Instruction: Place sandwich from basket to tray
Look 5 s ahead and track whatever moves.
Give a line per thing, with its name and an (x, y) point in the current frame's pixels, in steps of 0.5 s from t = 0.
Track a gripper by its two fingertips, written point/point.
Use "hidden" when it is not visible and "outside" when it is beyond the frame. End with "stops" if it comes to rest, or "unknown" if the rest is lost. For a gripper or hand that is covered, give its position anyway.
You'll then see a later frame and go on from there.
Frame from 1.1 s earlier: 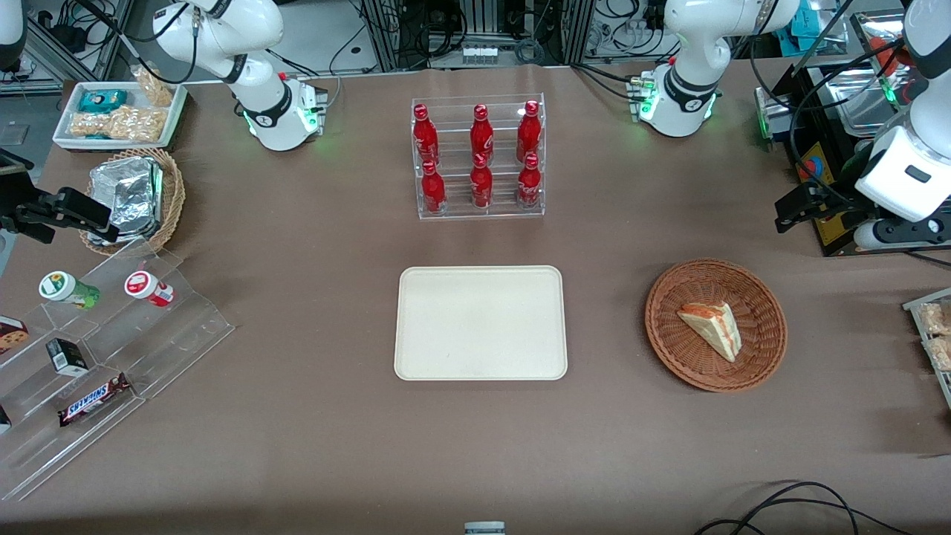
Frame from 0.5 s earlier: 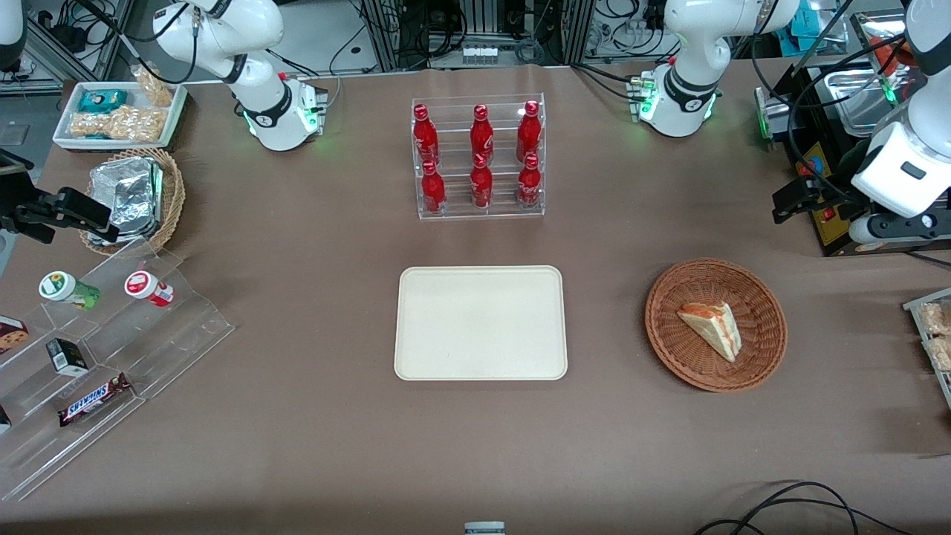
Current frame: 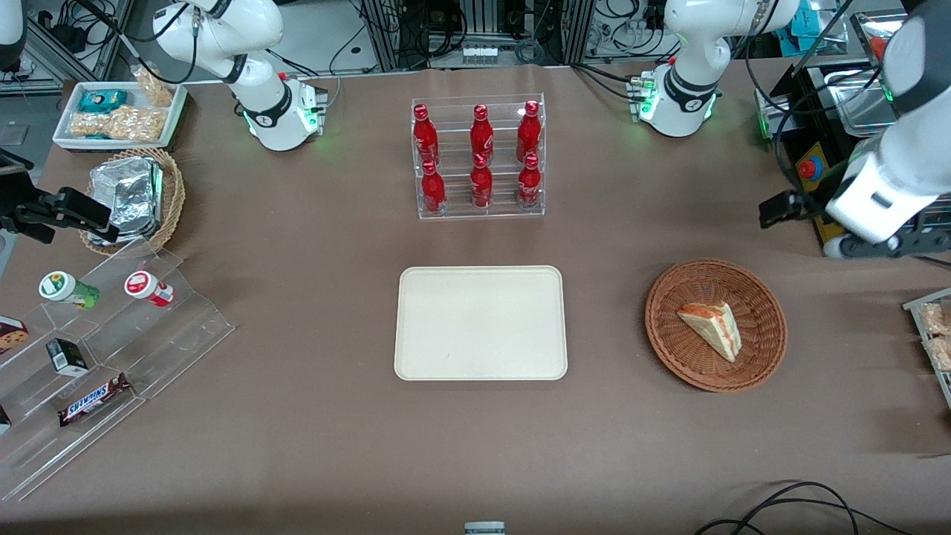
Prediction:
triangular sandwich: (713, 327) (713, 327) (713, 327) (713, 327) (706, 313) (652, 295) (580, 305) (509, 315) (474, 320) stops
gripper: (765, 222)/(822, 218) (727, 294)/(775, 289) (715, 318)/(744, 290) (705, 334)/(723, 301) (721, 309)/(728, 296) (653, 287)/(659, 282) (537, 296)/(544, 294) (478, 295)/(484, 294) (474, 303)/(480, 302) (464, 299)/(494, 296) (522, 237)/(574, 224)

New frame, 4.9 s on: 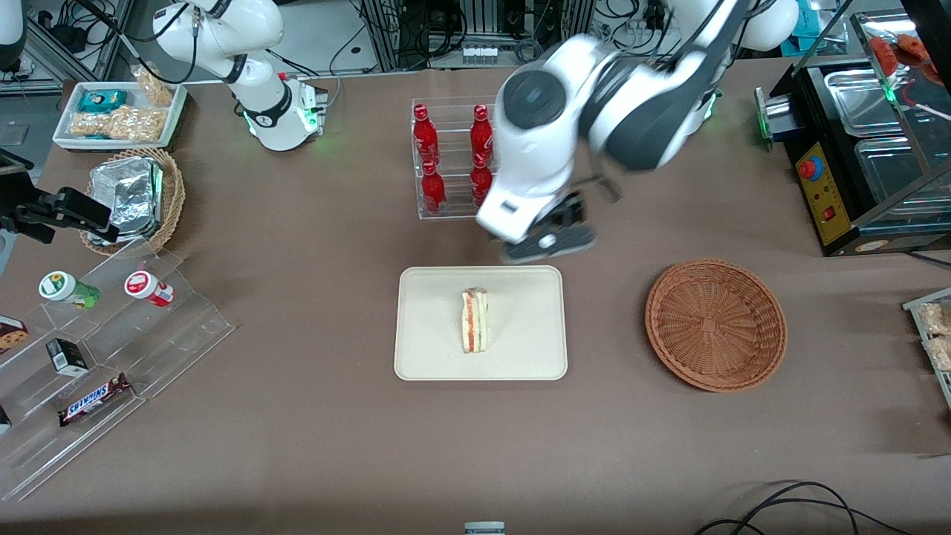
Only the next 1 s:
gripper: (511, 242)/(561, 231) (620, 249)/(672, 231) (713, 226)/(769, 212)

